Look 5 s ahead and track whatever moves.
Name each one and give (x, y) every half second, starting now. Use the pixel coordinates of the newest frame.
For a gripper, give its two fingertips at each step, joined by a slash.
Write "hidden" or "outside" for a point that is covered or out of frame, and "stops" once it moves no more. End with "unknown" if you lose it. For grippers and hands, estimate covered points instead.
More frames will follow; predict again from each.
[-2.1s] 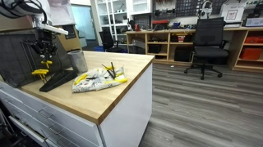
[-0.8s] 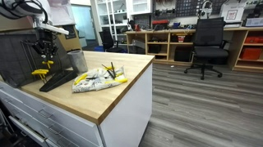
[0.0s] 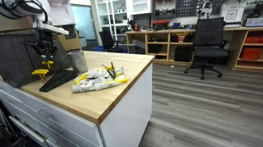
gripper: (50, 62)/(47, 62) (49, 62)/(47, 62) (49, 62)/(46, 62) (49, 63)/(46, 63) (49, 63)/(46, 63) (50, 64)/(47, 64) (51, 64)/(47, 64) (54, 62)/(42, 63) (49, 60)/(36, 60) (45, 53)/(40, 52) (44, 49)/(44, 49)

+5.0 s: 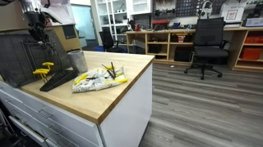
gripper: (44, 49)/(44, 49) (45, 50)/(45, 50) (45, 54)/(45, 54) (45, 58)/(45, 58) (43, 60)/(43, 60) (45, 61)/(45, 61) (46, 62)/(46, 62) (46, 62)/(46, 62) (50, 64)/(50, 64) (49, 63)/(49, 63) (50, 55)/(50, 55)

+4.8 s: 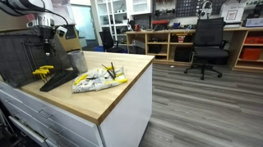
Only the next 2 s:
gripper: (49, 60)/(49, 60) (51, 47)/(51, 47) (50, 34)/(50, 34) (42, 19)/(42, 19) (32, 13)/(32, 13)

